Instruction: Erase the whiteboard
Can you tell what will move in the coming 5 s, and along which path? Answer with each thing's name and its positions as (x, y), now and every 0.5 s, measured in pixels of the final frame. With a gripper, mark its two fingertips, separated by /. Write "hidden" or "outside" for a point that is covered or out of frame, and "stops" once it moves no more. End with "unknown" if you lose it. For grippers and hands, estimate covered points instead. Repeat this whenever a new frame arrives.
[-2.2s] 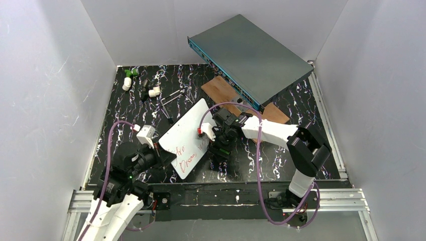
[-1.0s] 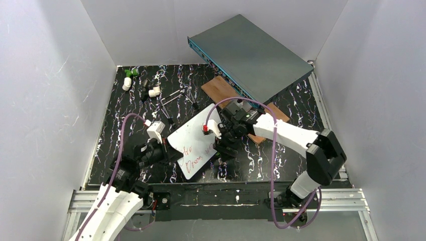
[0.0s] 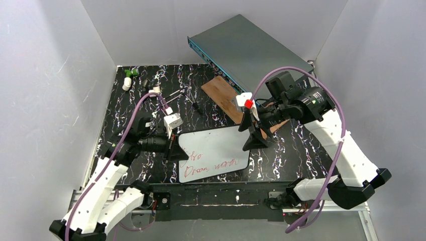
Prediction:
small whiteboard with red writing: (214, 154) (221, 158) (222, 158) (225, 160) (228, 159) (231, 161) (237, 157) (260, 143) (263, 139) stops
robot's left gripper: (189, 156)/(189, 157) (195, 158)/(195, 158) (196, 158)/(196, 158) (197, 159)/(197, 160) (199, 157)/(199, 158) (200, 157)/(200, 158) (200, 142)/(204, 151) (188, 135)/(202, 144) (207, 149)/(216, 165) (222, 145)/(224, 162) (223, 149)/(224, 158)
robot's right gripper: (242, 149)/(238, 131) (240, 148)/(240, 133) (244, 147)/(245, 132) (243, 143)/(244, 130) (245, 149)/(245, 144) (246, 152)/(246, 152) (252, 150)/(252, 150) (269, 142)/(269, 142) (275, 140)/(275, 140) stops

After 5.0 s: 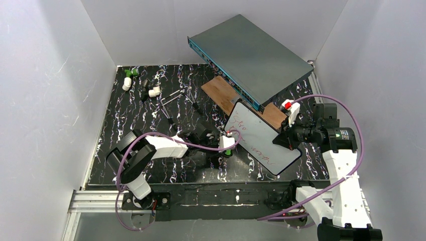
small whiteboard with red writing: (262, 138) (260, 141) (245, 147) (242, 146) (232, 144) (218, 141) (213, 138) (213, 136) stops
green eraser: (225, 152) (214, 146) (204, 137) (204, 133) (194, 132) (185, 131) (180, 126) (181, 123) (185, 128) stops
robot's left gripper: (223, 152)/(224, 154) (211, 148)/(212, 150) (200, 139)/(201, 140) (206, 135)/(207, 136) (193, 136)/(194, 137) (183, 133)/(185, 134) (177, 128)/(179, 128) (184, 126)/(186, 126) (185, 130)/(187, 130) (186, 124)/(188, 125) (185, 136)/(186, 137)
robot's right gripper: (274, 140)/(274, 140) (269, 142)/(270, 142) (253, 144)/(253, 144) (252, 144)/(252, 144) (243, 144)/(243, 143) (223, 133)/(223, 133) (222, 132)/(222, 132) stops

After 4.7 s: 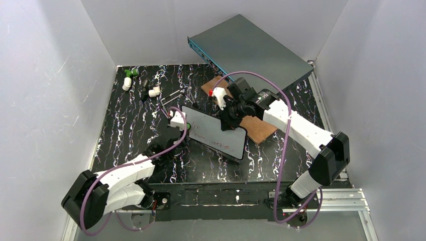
green eraser: (187, 127) (186, 130) (187, 126) (187, 122) (188, 118) (187, 116) (187, 115) (187, 116) (187, 122) (187, 123) (188, 119)
robot's left gripper: (185, 130)/(187, 130) (185, 133)/(186, 133) (184, 121)/(186, 121) (185, 131)/(187, 131) (187, 120)/(189, 120) (187, 125)/(188, 125) (188, 129)/(189, 130) (188, 117)/(189, 117) (189, 130)/(190, 130) (189, 121)/(190, 121) (191, 129)/(193, 129)

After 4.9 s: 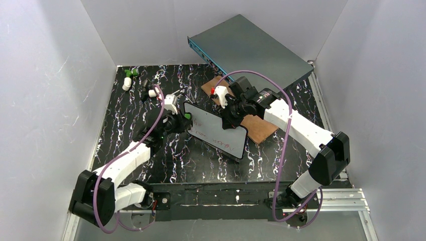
green eraser: (188, 116) (190, 126) (191, 120) (192, 127) (193, 124) (194, 122) (194, 128) (196, 124) (195, 129) (195, 124) (195, 128)
robot's left gripper: (189, 121)/(191, 121) (192, 132)/(193, 132) (192, 122)/(193, 122) (193, 133)/(195, 134) (193, 126)/(194, 126) (194, 126)/(195, 127) (193, 137)/(194, 137) (195, 123)/(196, 123) (195, 136)/(196, 137) (194, 125)/(196, 125) (196, 134)/(197, 134)

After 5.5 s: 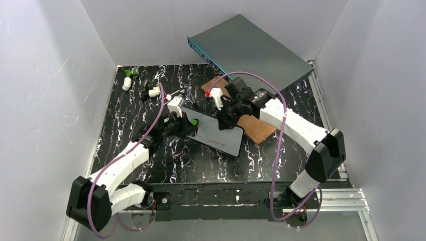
small whiteboard with red writing: (212, 131) (212, 130) (211, 131) (210, 130) (210, 130) (210, 135) (212, 139) (224, 142) (241, 144) (243, 138) (244, 138)
green eraser: (194, 123) (196, 135) (190, 125) (187, 130) (184, 118) (185, 130) (182, 130) (182, 128) (187, 128) (201, 135) (207, 137)
robot's left gripper: (194, 126)/(195, 127) (195, 139)/(197, 139) (188, 129)/(190, 129) (186, 134)/(188, 134) (185, 122)/(187, 122) (185, 135)/(187, 135) (181, 135)/(182, 136) (184, 131)/(185, 132) (188, 132)/(189, 133) (206, 142)/(208, 143) (202, 138)/(203, 139)
robot's right gripper: (220, 128)/(220, 128) (220, 127)/(220, 127) (219, 128)/(219, 128) (219, 127)/(219, 127) (219, 128)/(219, 128) (219, 131)/(219, 131) (220, 137)/(220, 136) (243, 138)/(243, 137) (257, 139)/(257, 139) stops

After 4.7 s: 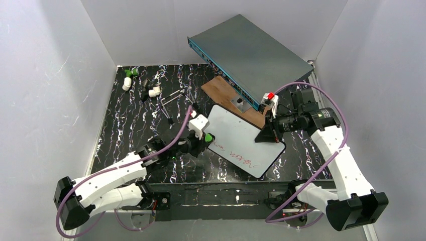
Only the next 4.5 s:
green eraser: (208, 138) (206, 136) hidden hidden hidden (200, 141) (206, 138) (211, 134) stops
robot's left gripper: (206, 141)/(207, 142) (202, 138)/(204, 139) (209, 129)/(210, 130) (201, 143)/(203, 144) (200, 143)/(202, 144) (194, 149)/(196, 151) (206, 138)/(207, 139) stops

